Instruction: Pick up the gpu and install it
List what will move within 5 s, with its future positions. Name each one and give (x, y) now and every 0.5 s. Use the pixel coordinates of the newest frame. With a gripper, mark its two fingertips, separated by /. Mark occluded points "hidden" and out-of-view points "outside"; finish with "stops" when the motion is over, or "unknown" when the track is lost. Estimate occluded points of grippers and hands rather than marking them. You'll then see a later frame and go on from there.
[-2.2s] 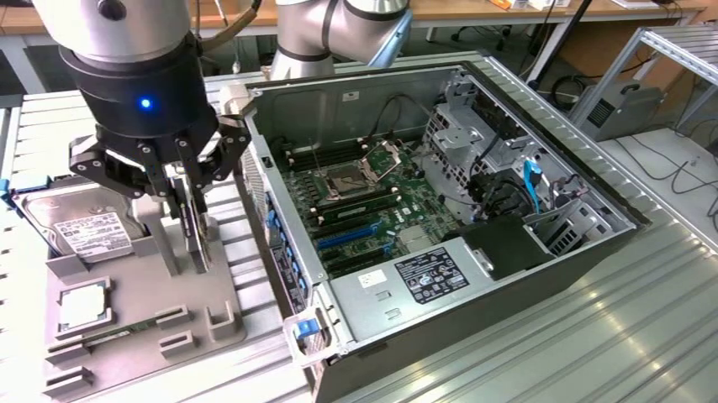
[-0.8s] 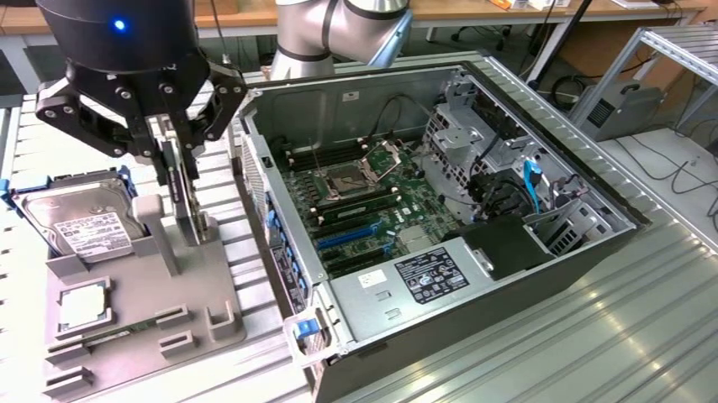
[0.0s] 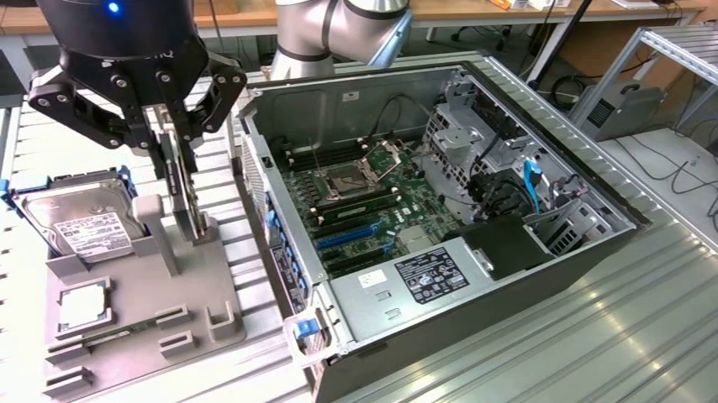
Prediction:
graphics card: (181, 178) (188, 177) (201, 175) (220, 170) (240, 165) (259, 161) (279, 157) (296, 153) (313, 150) (330, 147) (347, 143)
gripper: (188, 164)/(167, 168) (191, 163)/(170, 168) (210, 159)/(189, 163) (226, 155)/(206, 159) (247, 150)/(228, 154) (267, 146)/(248, 150) (282, 142)/(264, 146) (302, 138)/(285, 142) (317, 135)/(301, 138) (337, 130)/(321, 133) (352, 127)/(337, 130)

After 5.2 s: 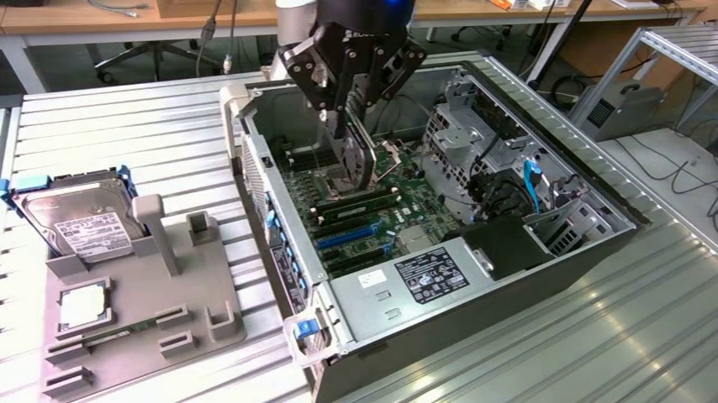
graphics card: (353, 142) (368, 138) (382, 135) (397, 131) (412, 127) (426, 123) (442, 118) (458, 114) (467, 111) (472, 110) (474, 109)
gripper: (357, 126)/(342, 129) (374, 122)/(359, 124) (391, 117)/(376, 120) (405, 114)/(391, 117) (418, 111)/(405, 113) (432, 108)/(420, 110) (449, 105)/(437, 107) (465, 102)/(454, 104) (476, 100)/(465, 102) (482, 98)/(471, 101) (483, 98)/(472, 100)

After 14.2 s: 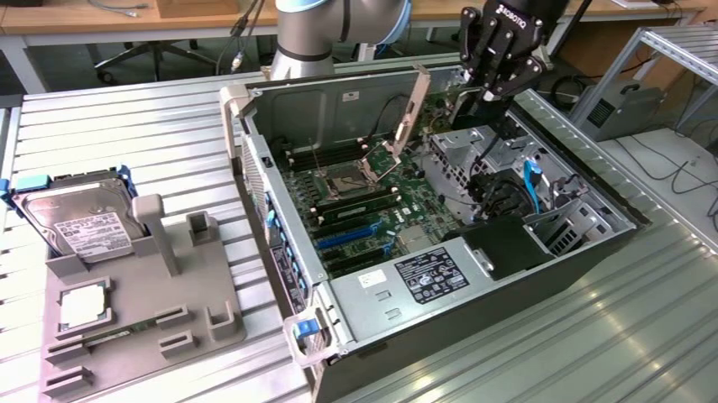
graphics card: (461, 107) (459, 108) (456, 109) (454, 109) (453, 110) (453, 110) (450, 111) (445, 114) (441, 117) (436, 120) (431, 123)
gripper: (470, 97)/(478, 106) (469, 98)/(477, 107) (466, 100)/(475, 109) (465, 101)/(472, 110) (465, 101)/(472, 110) (464, 101)/(472, 110) (462, 101)/(470, 110) (456, 102)/(464, 112) (451, 103)/(459, 112) (447, 106)/(455, 116) (442, 112)/(449, 121)

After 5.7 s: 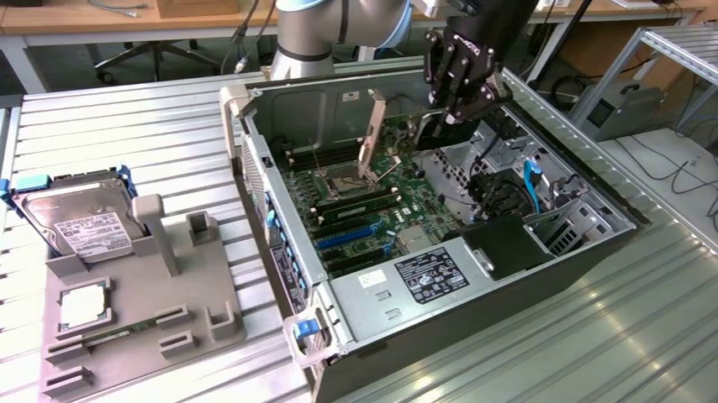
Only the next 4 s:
graphics card: (423, 131) (420, 135) (417, 139) (414, 143) (411, 147) (408, 149) (404, 153) (398, 161) (385, 176)
gripper: (435, 119)/(442, 129) (434, 119)/(441, 129) (432, 124)/(439, 133) (428, 130)/(435, 139) (423, 136)/(430, 145) (421, 138)/(428, 147) (421, 138)/(428, 147) (410, 148)/(416, 157) (393, 171)/(399, 181)

